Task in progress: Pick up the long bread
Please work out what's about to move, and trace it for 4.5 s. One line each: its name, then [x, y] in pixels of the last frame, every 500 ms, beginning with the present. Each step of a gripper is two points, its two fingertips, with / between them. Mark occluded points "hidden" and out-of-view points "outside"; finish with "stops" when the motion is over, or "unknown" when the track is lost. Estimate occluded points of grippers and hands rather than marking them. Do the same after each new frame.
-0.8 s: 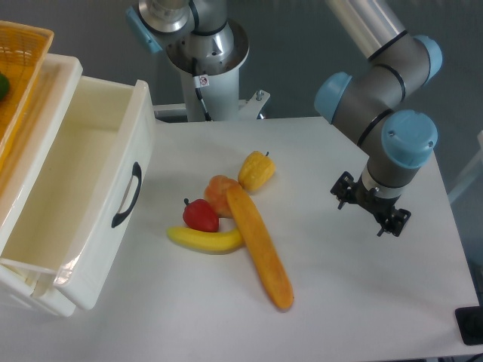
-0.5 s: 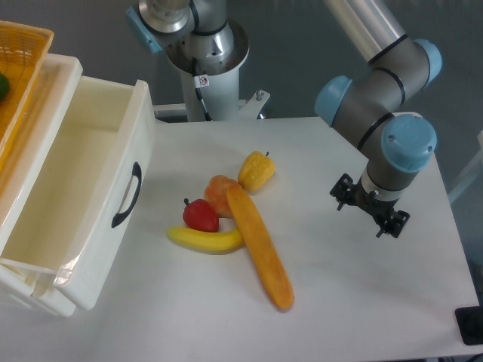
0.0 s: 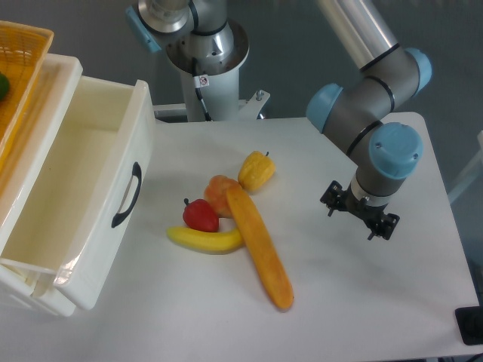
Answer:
long orange bread: [260, 247] [260, 247] [260, 247] [260, 247] [260, 247] [260, 247] [260, 247] [284, 240] [308, 232] [331, 225]
gripper: [369, 235]/[333, 213] [353, 236]/[313, 221] [328, 242]/[287, 237] [298, 250]/[258, 254] [293, 256]/[253, 260] [290, 261]/[252, 265] [271, 265]/[269, 266] [281, 268]/[281, 268] [316, 262]/[316, 262] [335, 240]/[334, 240]

